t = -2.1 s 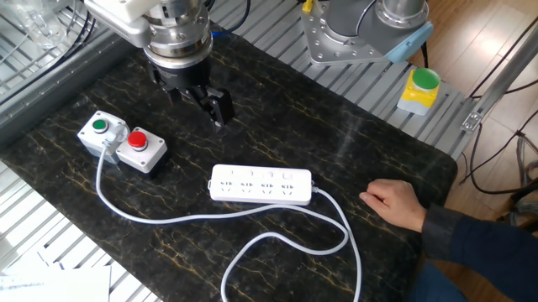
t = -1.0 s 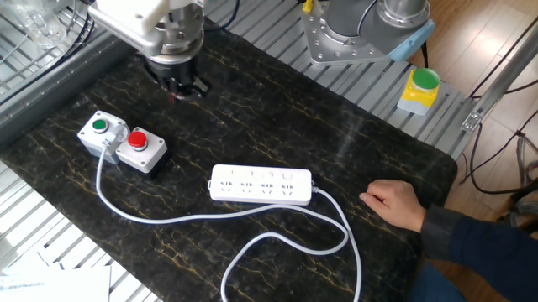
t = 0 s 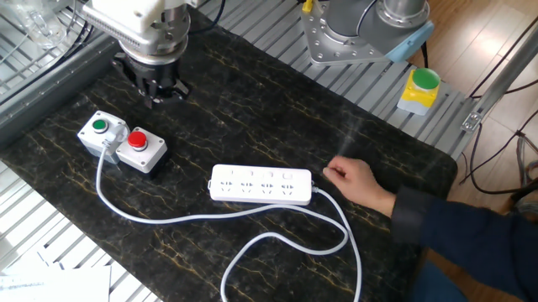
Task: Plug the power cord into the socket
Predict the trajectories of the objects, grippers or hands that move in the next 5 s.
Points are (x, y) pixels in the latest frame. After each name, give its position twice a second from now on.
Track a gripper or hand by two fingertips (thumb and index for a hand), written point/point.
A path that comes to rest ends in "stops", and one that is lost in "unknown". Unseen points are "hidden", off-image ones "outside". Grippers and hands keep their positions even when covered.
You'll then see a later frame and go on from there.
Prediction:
white power strip: (261, 185) (261, 185) (260, 183) (256, 176) (259, 129) (265, 127) (275, 122) (276, 119) (271, 124) (265, 129) (259, 139)
black robot gripper: (150, 104)/(163, 105) (161, 110)/(173, 111) (170, 108)/(182, 109) (165, 98)/(177, 99) (154, 94)/(165, 95) (147, 95)/(158, 95) (144, 95)/(155, 94) (137, 100)/(149, 100) (132, 106)/(145, 107) (142, 100)/(154, 102) (149, 110)/(161, 111)
human hand: (324, 171)/(330, 165) (313, 191)/(309, 166) (296, 193)/(293, 166) (295, 196)/(286, 159) (281, 158)/(292, 125) (290, 154)/(300, 120) (299, 149)/(311, 115) (298, 149)/(310, 115) (293, 158)/(301, 120) (288, 164)/(291, 123) (286, 170)/(285, 128)

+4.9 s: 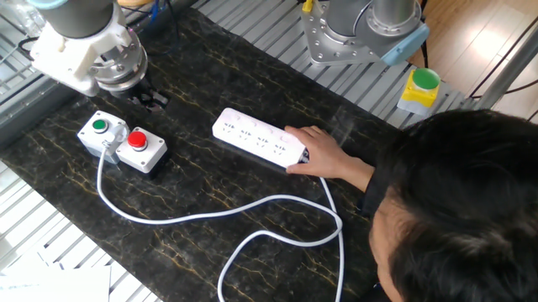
black robot gripper: (149, 110)/(161, 111) (151, 112)/(162, 112) (132, 103)/(143, 104) (113, 118)/(124, 117) (112, 131)/(122, 126) (110, 144)/(120, 135) (111, 143)/(121, 134) (108, 144)/(118, 135) (105, 144)/(114, 135) stops

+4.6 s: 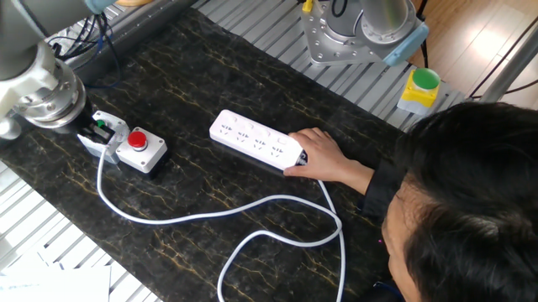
black robot gripper: (104, 144)/(113, 135) (105, 149)/(113, 139) (105, 153)/(112, 142) (107, 152)/(113, 140) (108, 148)/(114, 135) (111, 148)/(118, 135) (113, 148)/(119, 135) stops

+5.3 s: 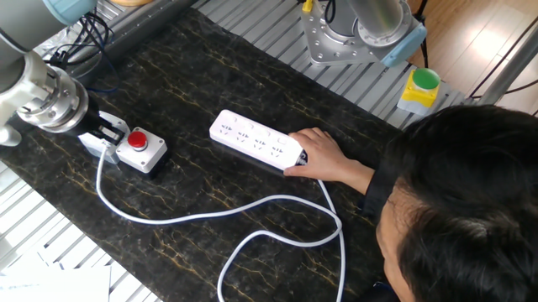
white power strip: (256, 140) (256, 140) (256, 140) (256, 141) (243, 170) (227, 201) (227, 183) (217, 176) (193, 181) (201, 175) (213, 180)
grey power cord plug: (116, 137) (111, 136) (103, 134) (113, 163) (135, 174) (129, 177) (106, 183) (101, 188) (121, 191) (130, 191) (136, 189)
box with red button: (142, 152) (143, 152) (144, 154) (144, 154) (144, 154) (144, 154) (144, 154) (141, 152) (132, 147) (119, 142) (119, 142)
black robot gripper: (116, 145)/(124, 135) (112, 145)/(119, 135) (104, 144)/(113, 134) (113, 168)/(123, 158) (136, 180)/(146, 169) (131, 184)/(142, 174) (107, 190)/(119, 180) (102, 195)/(114, 186) (124, 200)/(135, 190) (133, 200)/(145, 192) (138, 198)/(150, 191)
human hand: (283, 173)/(288, 133) (283, 173)/(288, 133) (283, 173)/(288, 133) (283, 173)/(289, 134) (275, 202)/(277, 160) (265, 232)/(263, 186) (260, 216)/(265, 173) (245, 211)/(256, 169) (220, 218)/(233, 174) (230, 212)/(242, 170) (250, 211)/(254, 175)

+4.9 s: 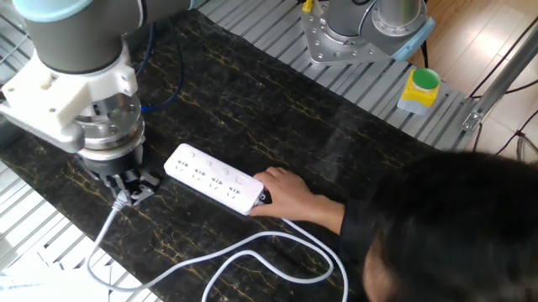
grey power cord plug: (130, 192) (158, 176) (182, 162) (189, 162) (192, 164) stops
black robot gripper: (134, 201)/(145, 193) (156, 183)/(169, 181) (175, 167)/(190, 171) (181, 165)/(197, 169) (184, 168)/(199, 171) stops
human hand: (250, 212)/(254, 175) (252, 206)/(253, 173) (255, 201)/(254, 172) (258, 201)/(257, 173) (257, 200)/(257, 171) (261, 195)/(259, 168) (265, 190)/(262, 164) (267, 188)/(264, 161) stops

